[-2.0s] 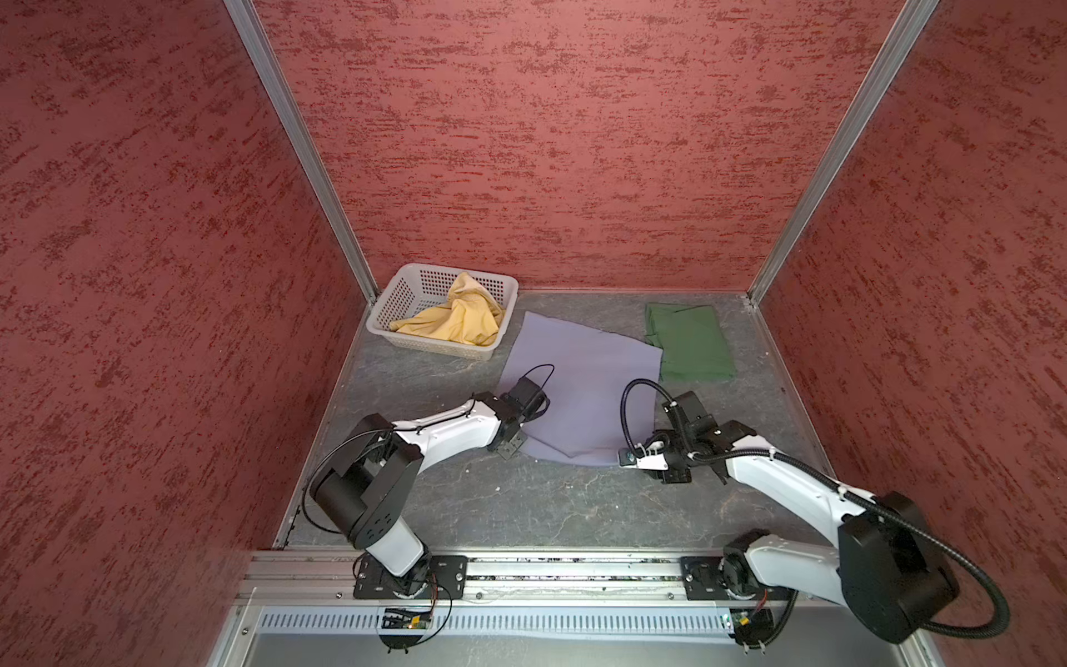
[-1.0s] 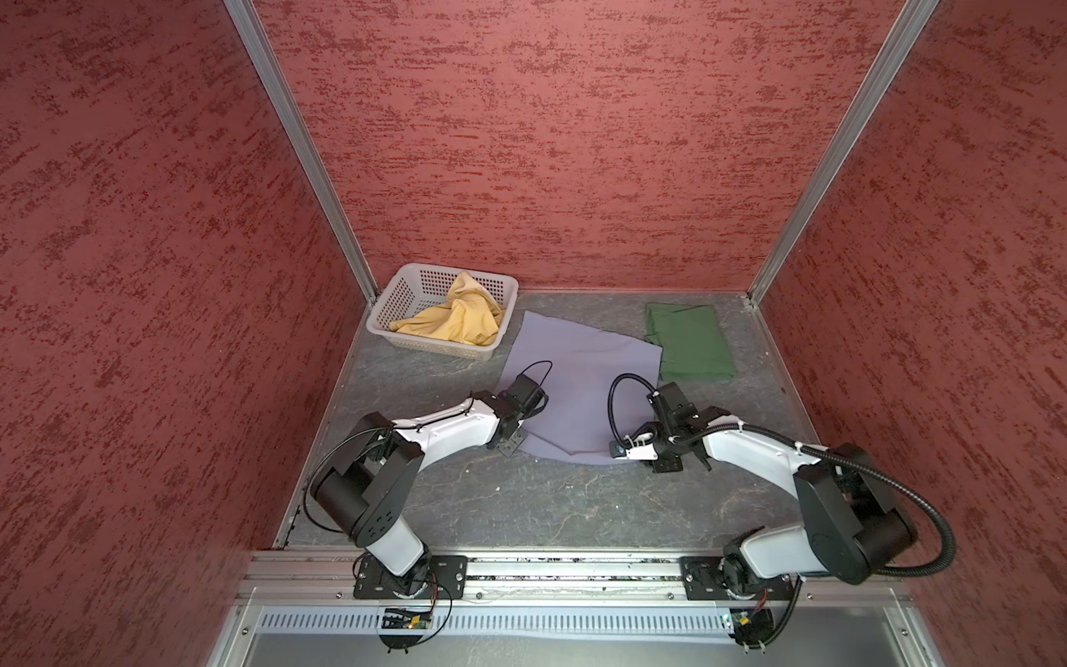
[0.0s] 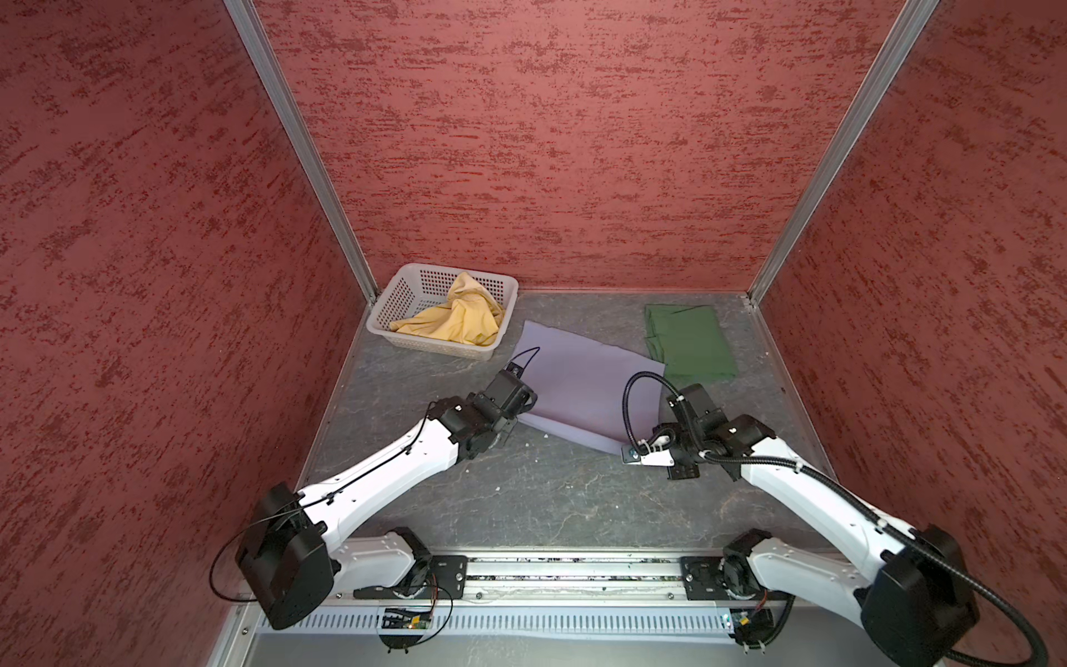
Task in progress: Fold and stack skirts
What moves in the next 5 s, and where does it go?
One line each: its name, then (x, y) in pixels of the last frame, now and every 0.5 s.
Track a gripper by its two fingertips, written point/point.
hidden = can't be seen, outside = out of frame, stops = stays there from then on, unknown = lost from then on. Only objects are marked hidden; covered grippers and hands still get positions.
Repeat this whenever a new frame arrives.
lavender skirt: (587, 387) (577, 397) (568, 400) (566, 399) stops
robot's left gripper: (487, 412)/(487, 412) (473, 397)/(473, 397) (484, 362)/(485, 362) (504, 339)/(505, 339) (511, 342)/(511, 342) (499, 341)/(519, 353) (507, 337)/(533, 351) (541, 355)/(565, 378) (571, 378)/(588, 413) (604, 397)/(608, 437) (635, 427)/(630, 455)
robot's right gripper: (650, 457)/(650, 456) (643, 458)/(643, 457) (639, 434)/(639, 433) (644, 409)/(644, 409) (644, 403)/(644, 394) (643, 383)/(647, 367) (642, 396)/(645, 380) (640, 397)/(644, 381) (636, 375)/(657, 344) (666, 338)/(704, 338) (664, 352)/(697, 360)

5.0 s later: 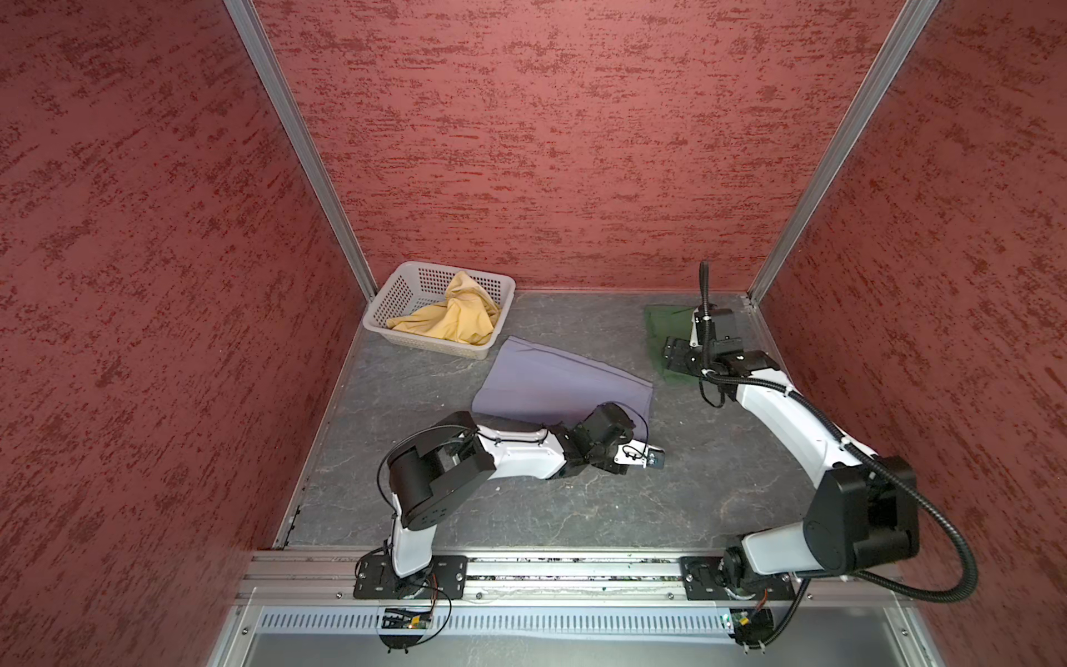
lavender skirt: (563, 392) (561, 386) (560, 381) (560, 379) (562, 382) (565, 387) (567, 390) (578, 395) (596, 398) (617, 398) (621, 396)
robot's left gripper: (634, 426)/(630, 455) (638, 425)/(636, 442) (630, 425)/(630, 426) (627, 417)/(627, 418) (636, 412)/(636, 414) (641, 418)/(641, 420) (640, 413)/(641, 426) (602, 372)/(615, 389) (623, 431)/(626, 436) (614, 410)/(618, 414) (569, 404)/(573, 406)
robot's right gripper: (664, 351)/(697, 359) (666, 358)/(699, 367) (669, 358)/(702, 367) (657, 372)/(687, 383) (639, 387)/(664, 403) (633, 397)/(649, 412) (639, 401)/(640, 402) (651, 408)/(652, 409) (673, 407)/(674, 407) (690, 387)/(691, 387) (684, 375)/(685, 375)

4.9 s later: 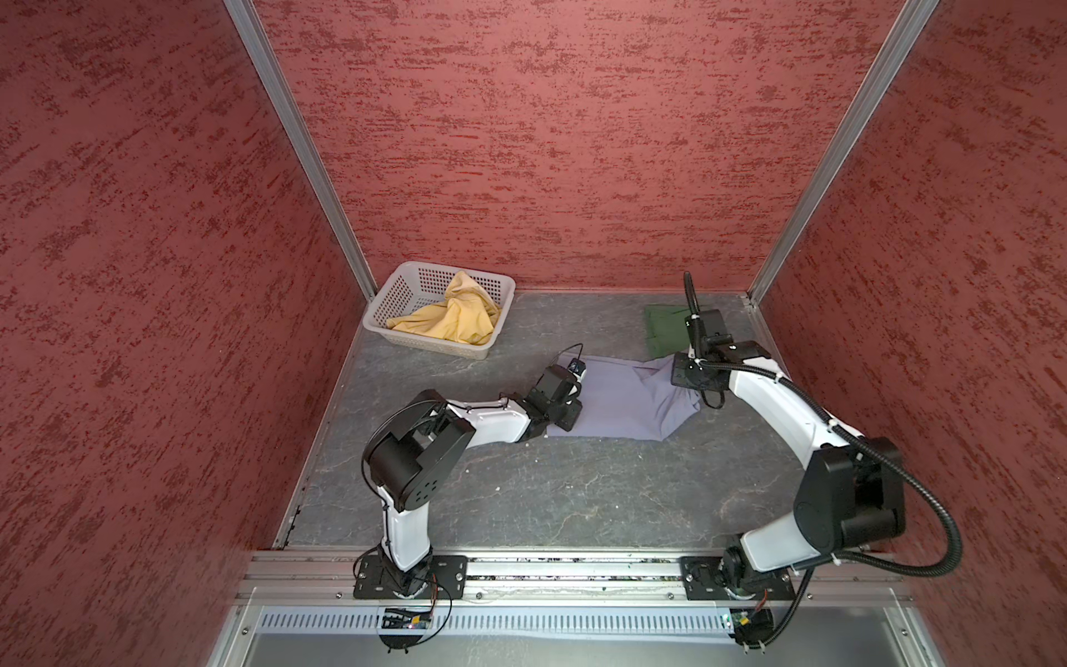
lavender skirt: (622, 397) (614, 394) (600, 390) (595, 389) (595, 390) (593, 394) stops
robot's left gripper: (570, 401)/(574, 403) (571, 408)/(574, 409) (574, 408)/(577, 409) (570, 403)/(574, 405) (546, 402)/(550, 403) (551, 403)/(554, 404) (553, 403)/(556, 404) (553, 403)/(556, 404) (547, 393)/(556, 396) (536, 386)/(548, 388) (531, 371)/(544, 374)
robot's right gripper: (686, 376)/(687, 376) (650, 362)/(651, 363) (608, 360)/(609, 360) (598, 358)/(599, 359) (602, 358)/(602, 358) (588, 366)/(589, 366) (568, 377)/(568, 378) (559, 385)/(561, 386) (552, 385)/(565, 389) (551, 380)/(570, 383) (567, 381)/(578, 383)

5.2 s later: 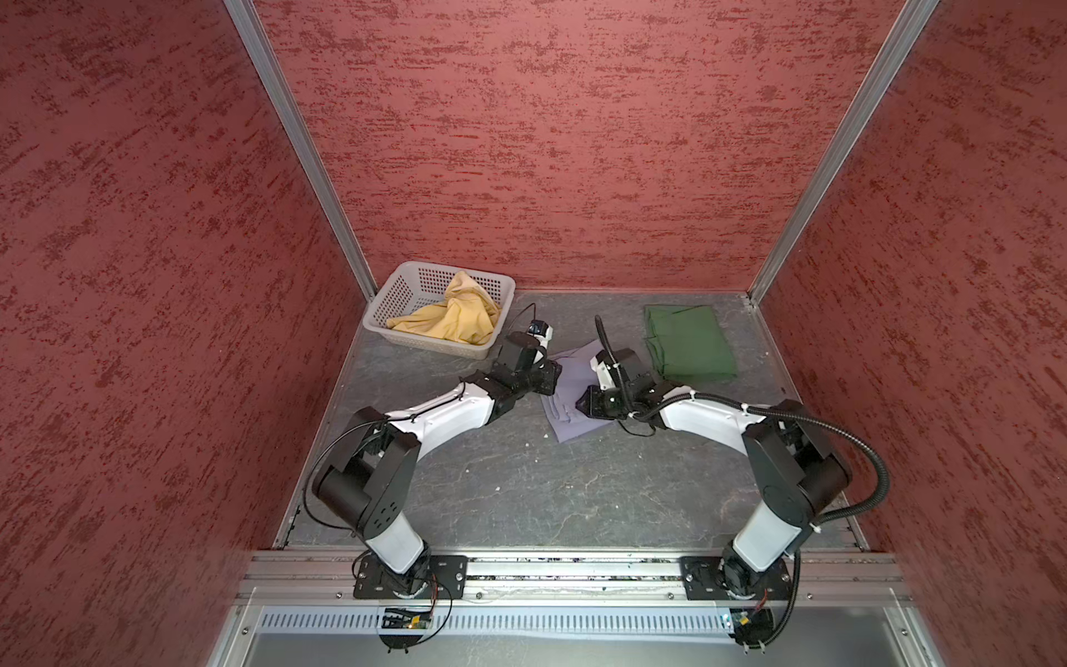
robot's left gripper: (548, 366)/(561, 369) (556, 391)/(564, 392) (555, 388)/(564, 389) (553, 380)/(568, 382) (555, 410)/(569, 411) stops
robot's right gripper: (577, 404)/(584, 405) (585, 423)/(590, 424) (585, 423)/(594, 424) (584, 372)/(605, 371) (615, 349)/(638, 356) (615, 370)/(635, 376) (611, 373)/(631, 376) (605, 374)/(619, 376) (598, 378)/(606, 380) (594, 382)/(595, 382) (604, 367)/(606, 367)

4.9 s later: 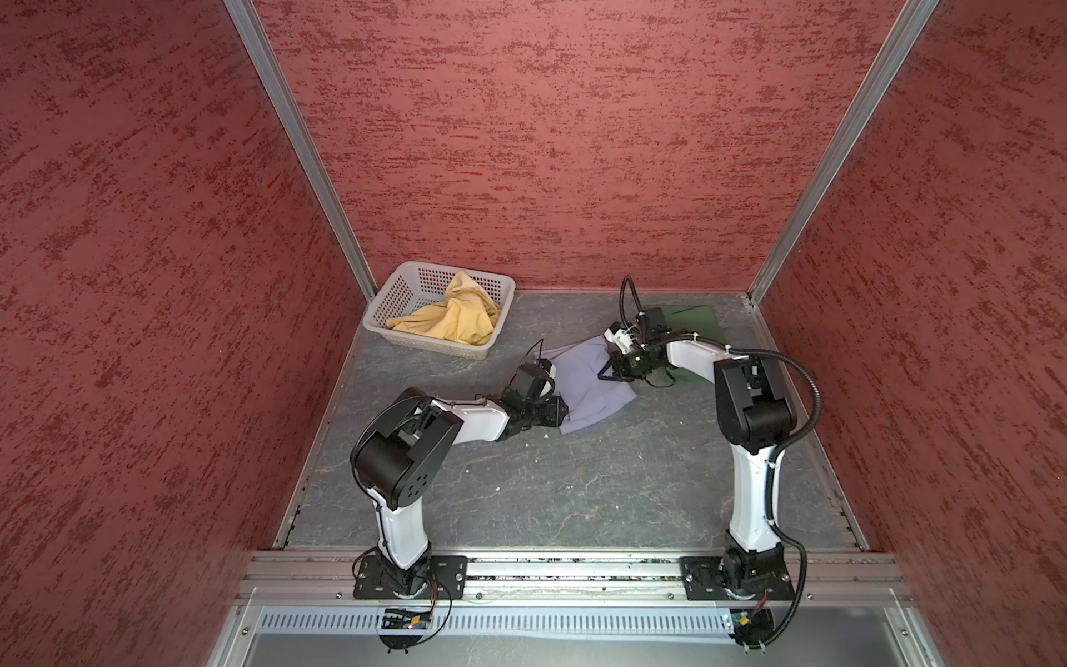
lavender skirt: (589, 384) (619, 344) (640, 340) (667, 333) (677, 327) (689, 331) (692, 337) stops
robot's left gripper: (554, 409)/(566, 410) (548, 409)/(561, 410) (547, 409)/(559, 410) (546, 410)/(559, 411) (545, 411)/(558, 412) (544, 411)/(558, 413) (545, 412)/(558, 413) (544, 413)/(558, 414) (545, 413)/(558, 414) (544, 410)/(558, 412) (537, 385)/(559, 388)
robot's right gripper: (601, 376)/(602, 376) (627, 327)/(629, 327) (650, 323)/(652, 323) (672, 316)/(674, 316) (687, 310)/(689, 310) (704, 312)/(706, 312) (707, 332)/(709, 332) (701, 328)/(731, 329) (704, 301)/(731, 306) (695, 329)/(718, 339) (695, 322)/(722, 333)

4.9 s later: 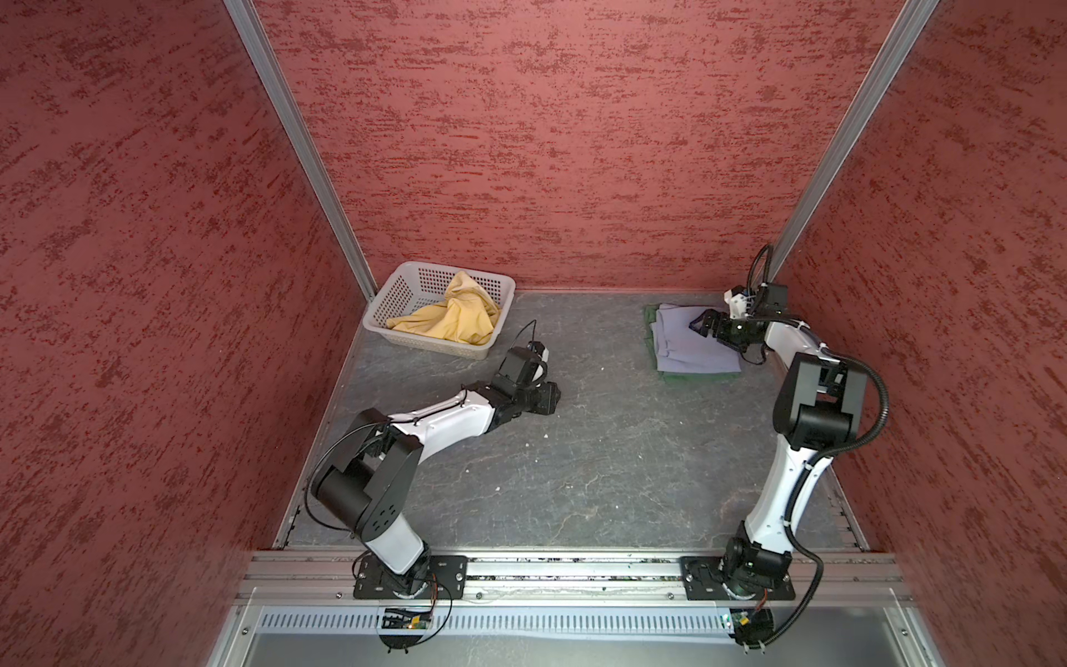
yellow skirt: (450, 315) (450, 315) (450, 315) (450, 316) (452, 317) (481, 311) (555, 343) (610, 396) stops
robot's left gripper: (540, 392)/(559, 395) (495, 348)/(528, 350) (444, 312)/(485, 310) (448, 322)/(480, 320) (470, 320)/(471, 320) (499, 270)/(500, 270) (567, 289)/(568, 290) (581, 359)/(582, 359) (543, 353)/(575, 365) (508, 352)/(547, 359) (459, 374)/(499, 370)
robot's right gripper: (694, 325)/(720, 336) (699, 298)/(728, 309) (644, 319)/(676, 321) (643, 335)/(679, 339) (643, 328)/(680, 333) (645, 326)/(682, 332) (654, 327)/(692, 335) (659, 331)/(694, 339) (638, 350)/(667, 351) (592, 376)/(614, 362) (539, 415)/(554, 391)

